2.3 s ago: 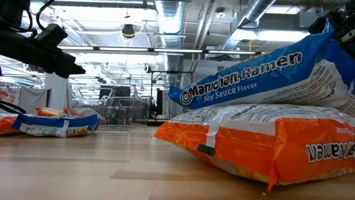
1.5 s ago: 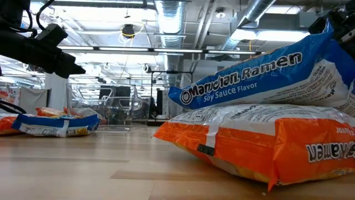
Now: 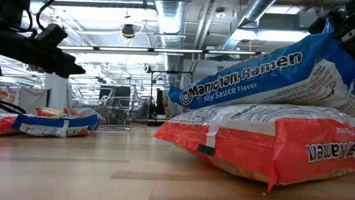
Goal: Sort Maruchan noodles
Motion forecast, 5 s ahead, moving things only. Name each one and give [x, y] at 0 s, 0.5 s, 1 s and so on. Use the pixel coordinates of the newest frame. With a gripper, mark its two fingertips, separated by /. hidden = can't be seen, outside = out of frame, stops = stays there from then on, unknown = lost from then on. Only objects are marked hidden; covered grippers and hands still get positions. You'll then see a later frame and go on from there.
orange ramen packet: [85, 117] [85, 117] [85, 117] [85, 117] [85, 117] [85, 117] [85, 117] [85, 117] [86, 116] [87, 113] [85, 106]
robot's left gripper: [86, 70]/[86, 70] [101, 31]/[101, 31] [92, 61]/[92, 61] [92, 77]/[92, 77] [89, 93]/[93, 93] [77, 101]/[84, 102] [70, 106]/[77, 107] [69, 108]/[77, 109] [66, 110]/[70, 111] [79, 103]/[79, 103] [88, 82]/[88, 82]

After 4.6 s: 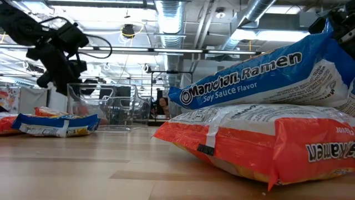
orange ramen packet: [88, 112] [84, 104] [79, 113] [79, 113] [78, 114] [75, 108] [82, 92] [102, 82] [111, 90] [106, 106] [103, 116]
robot's left gripper: [81, 99]/[81, 99] [91, 77]/[91, 77] [94, 77]/[94, 77] [78, 100]/[86, 103] [70, 109]/[79, 112] [75, 105]/[76, 105] [80, 80]/[80, 80] [112, 69]/[112, 69] [115, 84]/[115, 84] [107, 87]/[108, 87] [99, 66]/[105, 69]

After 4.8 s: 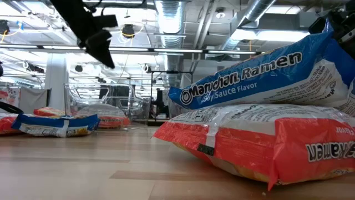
orange ramen packet: [54, 117] [54, 117] [54, 117] [55, 117] [59, 117] [61, 117] [63, 117] [64, 116] [64, 116] [64, 116] [67, 116]
robot's left gripper: [111, 65]/[114, 66] [74, 88]/[82, 92] [46, 99]/[57, 104] [39, 109]/[52, 112] [44, 113]/[46, 113] [58, 100]/[58, 100] [65, 90]/[65, 90] [55, 101]/[64, 101] [53, 106]/[65, 106] [57, 112]/[69, 112] [60, 116]/[61, 116]

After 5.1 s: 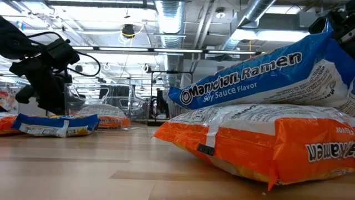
orange ramen packet: [68, 116] [73, 115] [79, 118] [79, 118] hidden hidden hidden hidden [84, 116] hidden hidden
clear plastic bin: [106, 107] [106, 107] [106, 107] [107, 107] [108, 105] [108, 102] [106, 100] [108, 102] [109, 106] [103, 97] [100, 100]
blue ramen packet: [56, 126] [56, 126] [56, 126] [56, 126] [56, 126] [55, 126] [54, 126] [51, 126] [47, 126] stops
robot's left gripper: [62, 116]/[63, 116] [79, 96]/[79, 96] [76, 93]/[76, 93] [83, 105]/[85, 105] [79, 113]/[83, 116] [72, 115]/[78, 119] [73, 116]/[80, 119] [81, 114]/[87, 116] [78, 111]/[85, 114] [77, 120]/[82, 124] [81, 117]/[81, 117]

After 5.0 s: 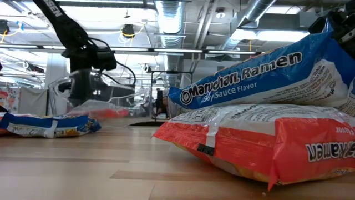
orange ramen packet: hidden [85, 113] [85, 113] [85, 113] [85, 114] [86, 114] hidden [88, 111] [95, 100] [107, 102] [114, 104]
robot's left gripper: [81, 117]/[81, 117] [85, 100]/[85, 100] [90, 95]/[90, 95] [88, 109]/[93, 111] [85, 111]/[94, 113] [82, 117]/[89, 119] [85, 119]/[85, 119] [95, 109]/[95, 109] [102, 81]/[102, 81] [114, 70]/[114, 70] [121, 77]/[121, 77]

